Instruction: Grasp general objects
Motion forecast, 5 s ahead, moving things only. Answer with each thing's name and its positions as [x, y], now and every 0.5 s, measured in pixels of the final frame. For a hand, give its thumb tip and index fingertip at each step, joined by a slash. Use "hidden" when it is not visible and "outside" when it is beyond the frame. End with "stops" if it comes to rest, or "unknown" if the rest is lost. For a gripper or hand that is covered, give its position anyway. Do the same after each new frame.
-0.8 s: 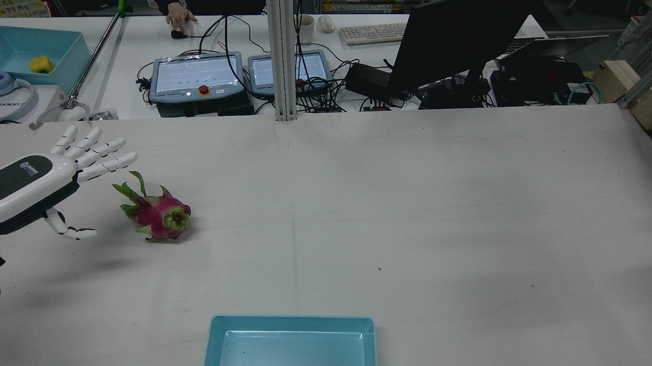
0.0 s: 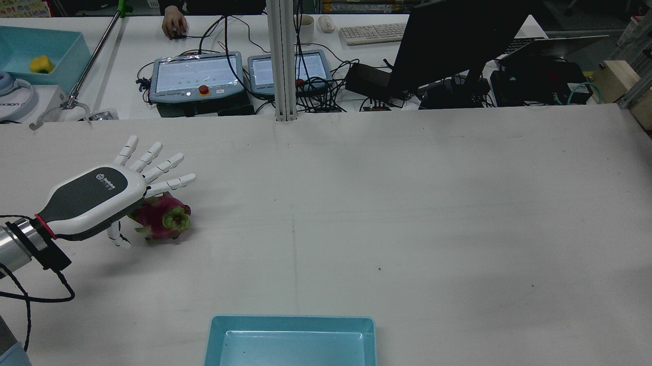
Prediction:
white five-fingered robot hand: [126, 245]/[195, 177] [135, 259]/[205, 192] [147, 263]/[214, 197] [163, 259]/[220, 194] [171, 256]/[223, 190] [164, 254]/[219, 184] [165, 252]/[218, 182] [173, 253]/[217, 181] [174, 254]/[208, 184] [176, 250]/[199, 194] [179, 247]/[193, 200]

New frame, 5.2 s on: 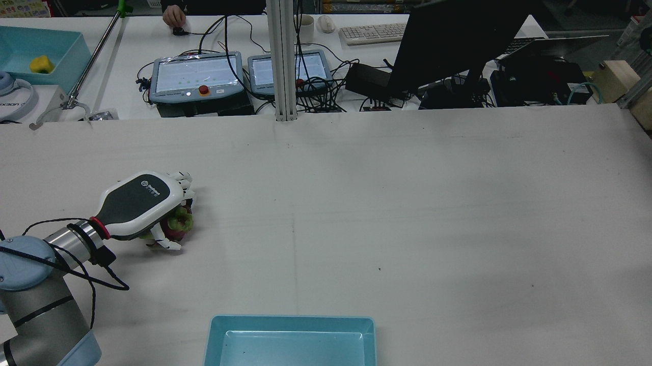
pink dragon fruit: [166, 216] [169, 216] [181, 208] [194, 197] [208, 185] [231, 212] [248, 238] [263, 264] [279, 290] [286, 314] [288, 336]
white five-fingered robot hand: [180, 247]/[192, 201] [184, 251]/[193, 199] [198, 235]/[207, 190] [212, 220]/[220, 178] [228, 205]/[236, 164] [251, 222]/[264, 188] [269, 242]/[285, 215] [286, 263]/[303, 243] [302, 284]/[321, 272] [287, 294]/[324, 275] [256, 298]/[318, 265]

